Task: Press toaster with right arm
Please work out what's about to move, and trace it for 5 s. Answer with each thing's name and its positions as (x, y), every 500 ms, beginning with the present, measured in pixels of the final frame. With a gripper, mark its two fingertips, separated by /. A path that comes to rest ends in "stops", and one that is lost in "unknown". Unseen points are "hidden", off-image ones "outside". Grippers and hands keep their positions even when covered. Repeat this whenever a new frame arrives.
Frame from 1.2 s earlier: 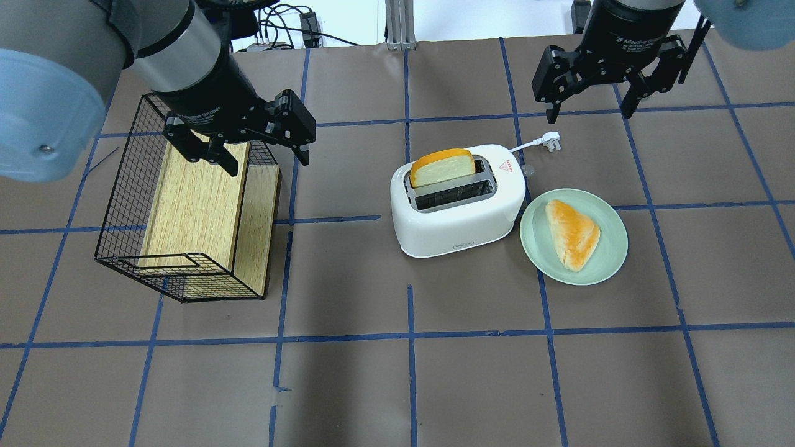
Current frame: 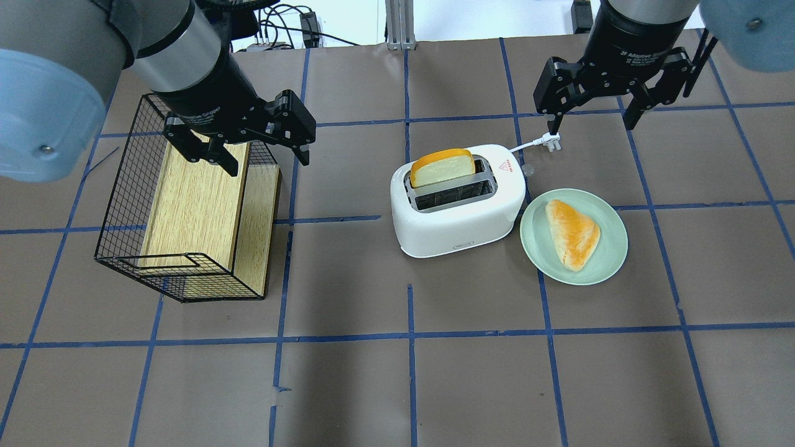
right gripper: (553, 132)/(627, 128) (559, 136)/(617, 131) (566, 139)/(605, 135) (580, 136)/(586, 136) (569, 133)/(574, 134) (556, 154)/(561, 155) (554, 176)/(559, 179) (549, 176)/(554, 179) (545, 176)/(550, 179) (543, 178)/(547, 180) (540, 181)/(545, 184)

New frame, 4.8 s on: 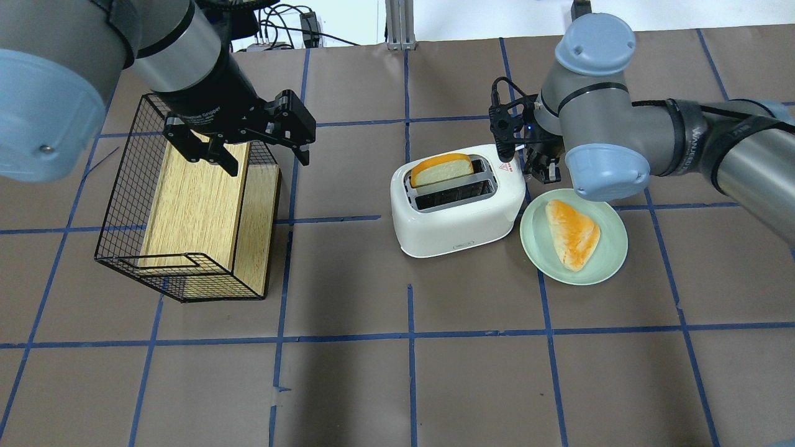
right gripper: (542, 179)/(547, 181) (539, 183)/(544, 185) (538, 184)/(543, 186) (537, 184)/(542, 186) (535, 185)/(540, 188) (535, 186)/(540, 189) (535, 170)/(540, 172) (541, 126)/(546, 128) (554, 109)/(559, 110) (567, 113)/(578, 113) (560, 116)/(602, 110)

